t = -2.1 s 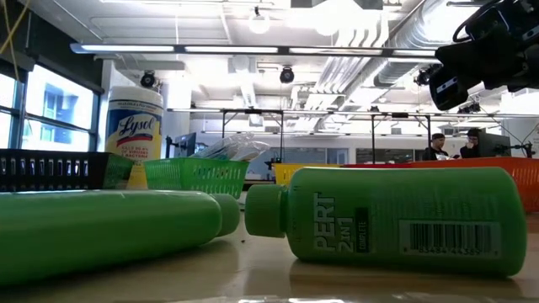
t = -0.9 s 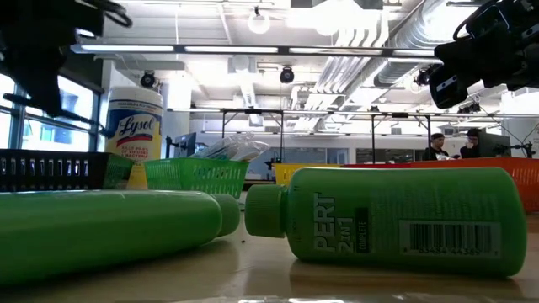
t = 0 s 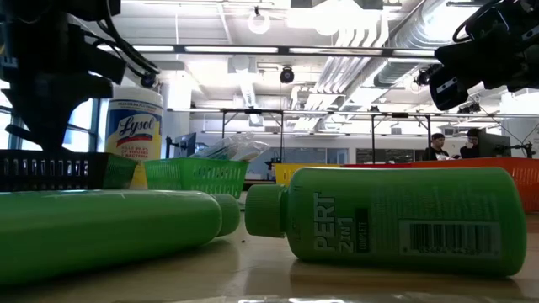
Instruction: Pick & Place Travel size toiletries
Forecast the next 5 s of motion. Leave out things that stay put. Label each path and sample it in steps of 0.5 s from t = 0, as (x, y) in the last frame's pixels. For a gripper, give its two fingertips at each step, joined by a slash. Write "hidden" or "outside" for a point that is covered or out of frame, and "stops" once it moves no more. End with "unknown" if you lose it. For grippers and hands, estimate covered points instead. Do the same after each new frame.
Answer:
black razor: (52, 146) (54, 147) (68, 155) (81, 163) hidden hidden hidden hidden hidden hidden hidden
robot's left gripper: (56, 148)/(58, 149) (57, 150)/(60, 152) (73, 149)/(76, 150) (88, 151)/(97, 154) (109, 71)/(110, 72) outside outside (129, 50)/(129, 50) (131, 63)/(131, 63) (127, 87)/(127, 87) (130, 98)/(130, 98)
robot's right gripper: (437, 54)/(437, 54) (437, 54)/(437, 54) (437, 53)/(437, 53) (437, 51)/(437, 51) (437, 50)/(437, 51) (435, 46)/(435, 46) (432, 44)/(432, 44) (429, 46)/(429, 46) (438, 41)/(438, 41) (442, 36)/(442, 37) (428, 48)/(428, 48)

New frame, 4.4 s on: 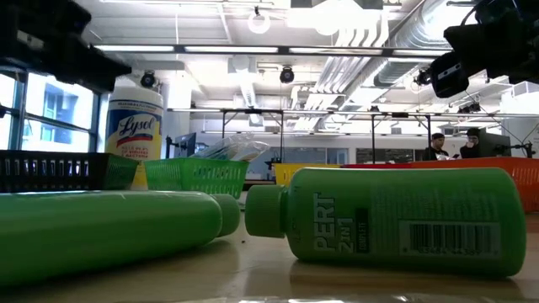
robot's left gripper: (129, 72)/(129, 72) (127, 97)/(127, 97) (136, 100)/(136, 100) (139, 78)/(139, 78) (134, 84)/(134, 84) (141, 88)/(141, 88) (144, 86)/(144, 86) (146, 71)/(146, 71) stops
robot's right gripper: (447, 34)/(446, 34) (430, 45)/(430, 45) (426, 49)/(426, 50) (416, 65)/(416, 65) (413, 70)/(413, 70) (410, 70)/(410, 70) (404, 76)/(404, 77) (405, 68)/(404, 69) (402, 72)/(401, 72) (401, 64)/(401, 64) (398, 69)/(398, 70)

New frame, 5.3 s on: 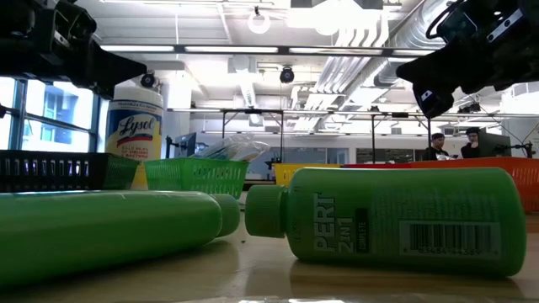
robot's right gripper: (396, 70)/(396, 70) (377, 74)/(377, 74) (335, 101)/(335, 101) (287, 152)/(287, 152) (269, 150)/(277, 165) (269, 196)/(275, 197) (269, 204)/(274, 202) (275, 227)/(278, 219) (284, 230)/(284, 230) (279, 173)/(279, 173) (284, 130)/(284, 130)

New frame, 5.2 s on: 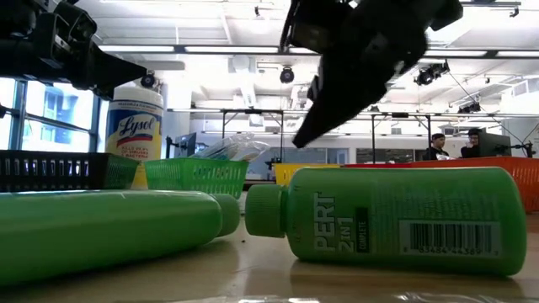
black comb: hidden hidden hidden hidden (256, 158) (267, 160) (274, 163) stops
robot's left gripper: (144, 73)/(144, 73) (144, 73)/(144, 73) (144, 76)/(144, 76) (144, 76)/(144, 76) (144, 77)/(144, 77) (144, 76)/(144, 76) (131, 73)/(130, 72) (181, 89)/(164, 81) (237, 159)/(219, 156) (247, 175)/(233, 176) (247, 174)/(238, 176)
robot's right gripper: (298, 139)/(298, 139) (317, 184)/(312, 192) (320, 202)/(317, 206) (314, 219)/(314, 219) (307, 148)/(307, 148) (311, 119)/(311, 119) (317, 120)/(317, 120) (319, 124)/(319, 124) (319, 124)/(319, 124) (317, 123)/(317, 123) (305, 112)/(305, 112)

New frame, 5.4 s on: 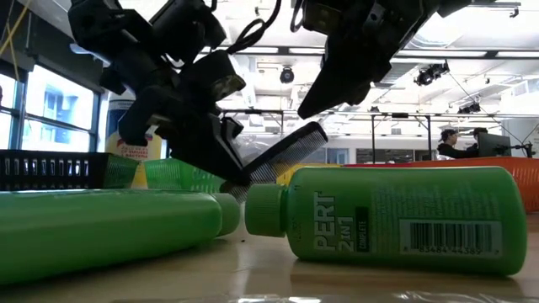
black comb: (275, 162) (277, 162) (279, 162) (280, 162) (279, 167) (280, 154) (286, 59) (354, 1) (401, 5) (428, 6) (435, 8)
robot's left gripper: (245, 183)/(245, 184) (245, 182)/(245, 182) (250, 178)/(249, 178) (250, 178)/(249, 178) (248, 180)/(248, 180) (253, 166)/(247, 168) (224, 111)/(212, 109) (166, 54)/(165, 53) (148, 59)/(147, 59) (147, 63)/(147, 63) (154, 49)/(154, 49)
robot's right gripper: (302, 110)/(302, 110) (304, 70)/(302, 85) (315, 125)/(313, 137) (309, 130)/(309, 134) (311, 143)/(311, 145) (317, 146)/(317, 147) (324, 38)/(324, 39) outside (408, 4)/(408, 4) (442, 15)/(441, 15) (451, 15)/(450, 16)

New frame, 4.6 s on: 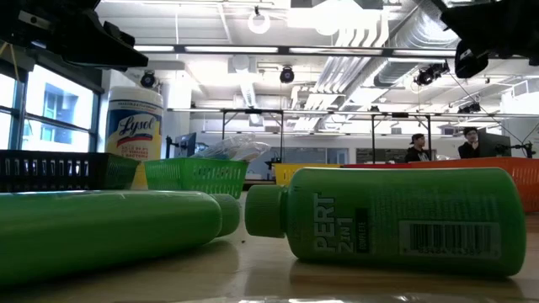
black comb: (436, 5) (435, 9) (435, 11) (426, 13) (411, 17) (400, 34) (399, 69) (397, 104) (393, 133) (386, 151) (382, 164)
robot's left gripper: (147, 63)/(147, 63) (156, 51)/(155, 51) (160, 89)/(160, 89) (160, 88)/(160, 88) (160, 88)/(160, 88) (160, 88)/(160, 88) (160, 88)/(160, 88) (160, 88)/(160, 88) (160, 88)/(160, 88) (160, 89)/(160, 89) (157, 95)/(157, 95)
robot's right gripper: (446, 12)/(446, 13) (451, 15)/(450, 16) (450, 19)/(449, 19) (448, 22)/(448, 22) (442, 29)/(442, 30) (427, 31)/(427, 31) (418, 40)/(418, 40) (420, 85)/(420, 85) (413, 118)/(413, 118) (406, 130)/(406, 130) (399, 146)/(398, 146)

